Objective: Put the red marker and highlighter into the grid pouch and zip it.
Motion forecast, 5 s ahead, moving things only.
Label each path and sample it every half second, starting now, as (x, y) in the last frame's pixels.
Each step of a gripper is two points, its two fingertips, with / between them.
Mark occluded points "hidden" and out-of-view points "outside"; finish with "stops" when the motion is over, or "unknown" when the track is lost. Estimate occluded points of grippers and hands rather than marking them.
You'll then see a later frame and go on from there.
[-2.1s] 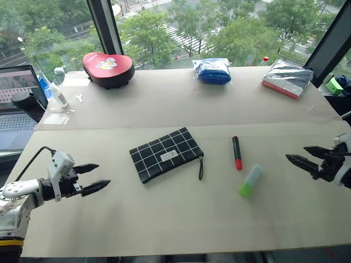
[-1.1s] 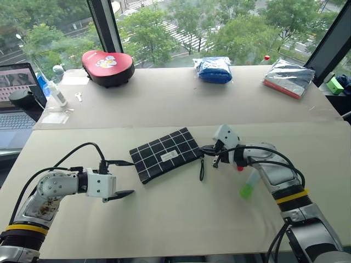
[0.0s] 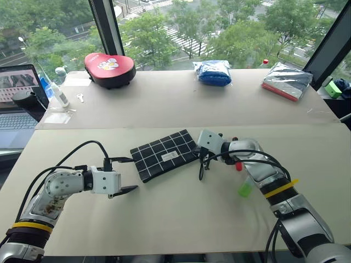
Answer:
black grid pouch: (167, 155) (168, 155) (169, 155) (170, 151) (171, 146) (171, 141) (171, 132) (175, 132) (175, 131) (177, 136) (177, 135)
left gripper: (135, 160)/(138, 186) (142, 159)/(146, 181) (150, 157)/(154, 176) (152, 157)/(155, 172) (154, 158)/(157, 166) (156, 158)/(158, 161) (159, 144)/(161, 147) (163, 144)/(165, 146) (163, 144)/(165, 147) stops
right gripper: (191, 152)/(194, 150) (193, 153)/(195, 150) (194, 153)/(196, 151) (198, 147)/(202, 143) (202, 139)/(208, 134) (207, 131)/(214, 124) (207, 142)/(217, 135) (199, 137)/(210, 130) (200, 131)/(205, 128) (184, 145)/(187, 142) (183, 144)/(188, 137)

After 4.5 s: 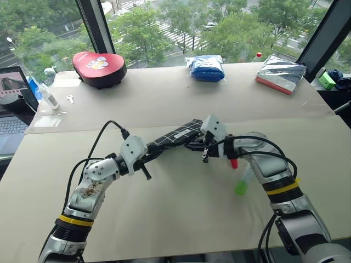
black grid pouch: (177, 136) (177, 135) (177, 133) (173, 136) (169, 148) (177, 149) (184, 149) (185, 147) (186, 145) (189, 145) (193, 146)
green highlighter: (251, 181) (251, 181) (251, 181) (251, 181) (251, 181) (251, 181) (251, 181) (251, 182) (257, 182) (258, 168) (234, 139)
left gripper: (164, 146)/(166, 148) (165, 146)/(166, 149) (166, 146)/(167, 149) (162, 150)/(164, 153) (160, 166)/(162, 169) (166, 166)/(168, 169) (173, 167)/(174, 169) (173, 163)/(175, 166) (174, 161)/(176, 163) (175, 159)/(176, 162) (175, 158)/(177, 161)
right gripper: (184, 145)/(187, 142) (183, 144)/(188, 137) (188, 144)/(194, 134) (246, 157)/(259, 153) (256, 158)/(278, 153) (249, 165)/(272, 162) (242, 172)/(266, 172) (240, 176)/(262, 175) (246, 178)/(261, 177) (251, 168)/(258, 164) (228, 143)/(233, 133)

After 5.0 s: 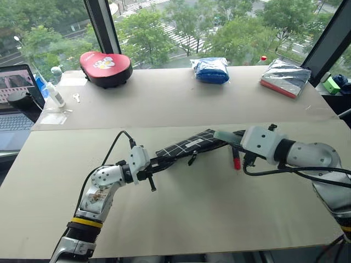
green highlighter: (234, 139) (236, 147) (237, 147) (240, 146) (233, 145) (225, 144) (216, 145) hidden hidden hidden hidden
right gripper: (228, 143)/(233, 133) (230, 152)/(235, 141) (231, 152)/(236, 141) (234, 151)/(239, 141) (227, 150)/(231, 139) (218, 148)/(222, 137) (209, 148)/(213, 138) (192, 149)/(196, 139) (197, 154)/(202, 135) (226, 152)/(230, 133) (227, 148)/(242, 141)

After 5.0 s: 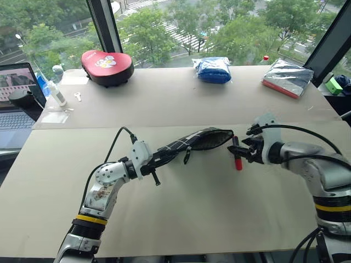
red and black marker: (237, 153) (238, 153) (245, 147) (257, 132) (231, 143) (225, 145) hidden hidden hidden hidden hidden
right gripper: (227, 148)/(242, 141) (230, 151)/(243, 146) (241, 147)/(247, 144) (252, 134)/(257, 130) (227, 145)/(230, 140) (215, 147)/(217, 142) (195, 149)/(197, 144) (195, 152)/(199, 135) (228, 142)/(233, 125) (199, 173)/(207, 161) (189, 161)/(194, 153)

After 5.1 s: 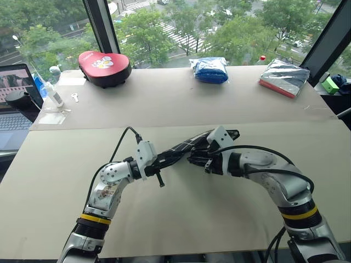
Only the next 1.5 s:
black grid pouch: (200, 144) (202, 145) (205, 146) (208, 147)
right gripper: (187, 159)/(191, 152) (204, 158)/(208, 154) (223, 159)/(228, 152) (241, 161)/(248, 151)

